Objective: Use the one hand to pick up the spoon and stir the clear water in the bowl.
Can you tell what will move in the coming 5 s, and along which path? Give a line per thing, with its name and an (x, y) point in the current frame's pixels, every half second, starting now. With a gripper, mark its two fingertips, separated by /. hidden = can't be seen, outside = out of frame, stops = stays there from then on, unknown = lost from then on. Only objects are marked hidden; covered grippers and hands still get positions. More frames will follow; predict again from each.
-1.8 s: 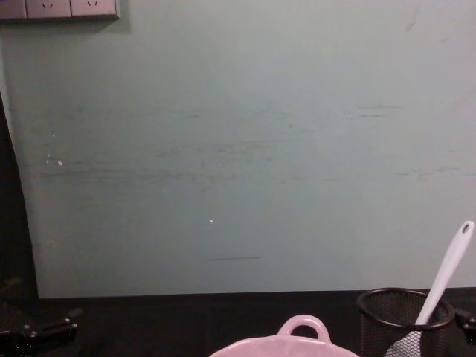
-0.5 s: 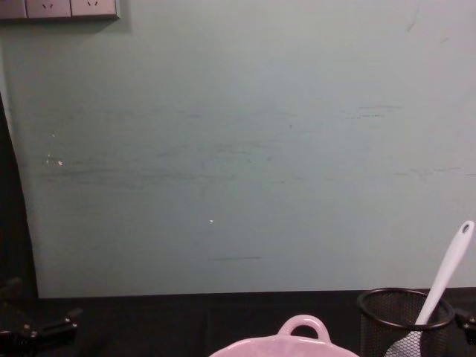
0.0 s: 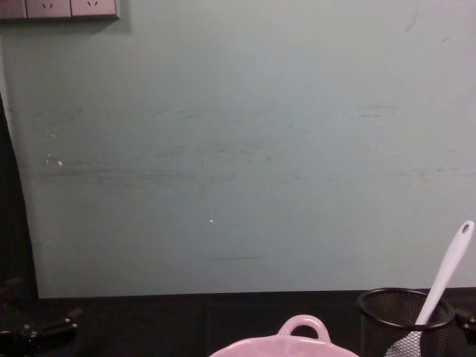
white silicone spatula: (431, 303) (431, 303) (431, 303) (431, 303) (431, 303) (431, 303) (431, 303) (431, 303) (432, 302) (430, 286) (427, 260)
robot's right gripper: (463, 317)/outside (463, 317)/outside (463, 317)/outside (470, 315)/outside outside (465, 249)/outside (450, 217)/outside (438, 207)/(465, 239) (441, 215)/(455, 232) (459, 221)/(463, 225) (427, 165)/(433, 166)

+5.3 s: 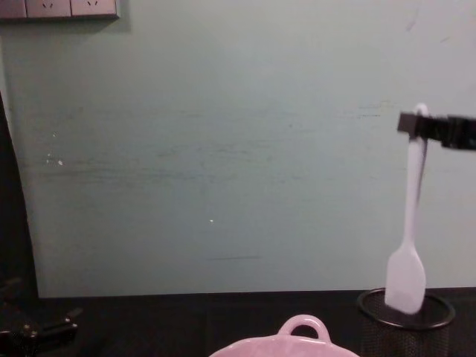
white silicone spatula: (411, 213) (405, 172) (405, 172) (346, 192) (287, 213) (257, 269) (244, 299) (247, 300) (283, 297) (302, 301) (280, 303)
robot's right gripper: (404, 120)/(410, 119) (398, 78)/(404, 77) (398, 77)/(404, 77) (375, 81)/(381, 81) (272, 114)/(279, 113) (237, 172)/(244, 170) (224, 203)/(231, 201) (221, 208)/(228, 207) (273, 201)/(279, 199) (280, 219)/(286, 216) (212, 228)/(219, 225)

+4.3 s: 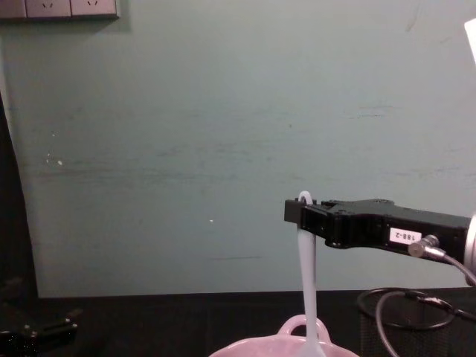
white silicone spatula: (311, 300) (289, 302) (267, 304) (280, 304) (310, 311) (272, 321) (241, 311) (283, 297) (284, 305) (243, 310) (276, 304)
robot's right gripper: (290, 209)/(297, 208) (234, 231)/(242, 228) (206, 220)/(213, 218) (264, 212)/(270, 211) (308, 213)/(314, 211) (240, 236)/(247, 233) (209, 217)/(216, 215) (266, 202)/(273, 201) (277, 214)/(283, 212) (214, 210)/(221, 209) (252, 191)/(259, 189)

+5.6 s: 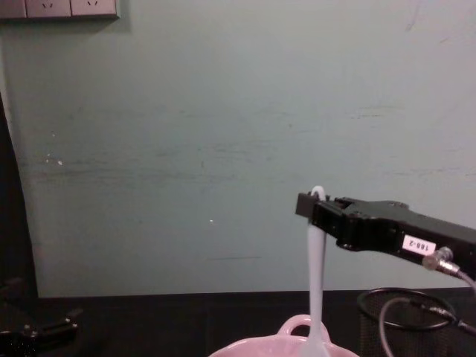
white silicone spatula: (316, 296) (253, 304) (262, 297) (307, 294) (266, 317) (247, 313) (299, 299) (310, 297) (243, 312) (245, 303) (308, 290)
robot's right gripper: (302, 203)/(309, 201) (233, 206)/(241, 205) (244, 201)/(251, 200) (302, 200)/(309, 199) (243, 220)/(250, 217) (214, 211)/(221, 210) (300, 203)/(306, 203) (319, 205)/(326, 204) (223, 216)/(231, 213) (225, 206)/(233, 204) (299, 197)/(306, 196)

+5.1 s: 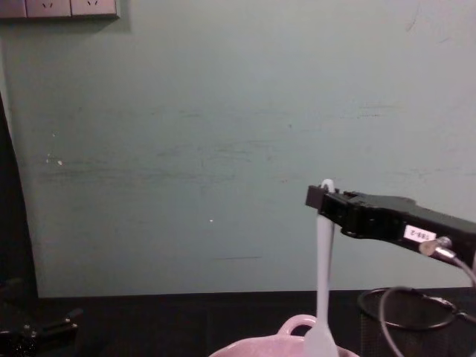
white silicone spatula: (323, 287) (275, 321) (255, 283) (317, 195) (411, 172) (451, 191) (438, 214) (413, 238) (404, 274) (402, 289) (409, 300)
robot's right gripper: (311, 194)/(318, 194) (253, 223)/(260, 220) (221, 186)/(229, 184) (307, 79)/(315, 80) (433, 52)/(439, 54) (469, 90)/(475, 92) (449, 108)/(455, 110) (421, 142)/(427, 143) (410, 180)/(416, 182) (408, 194)/(414, 196) (416, 209)/(421, 211)

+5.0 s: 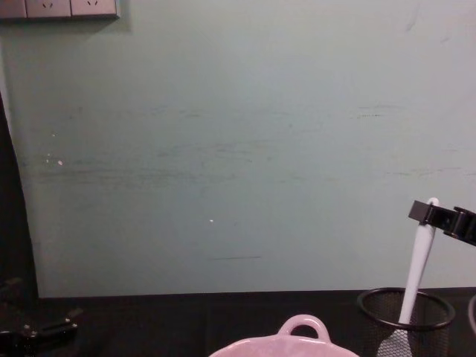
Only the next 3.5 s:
white silicone spatula: (409, 300) (432, 301) (437, 305) stops
robot's right gripper: (416, 209)/(421, 211) (434, 216)/(457, 225) (446, 231)/outside outside outside outside outside outside

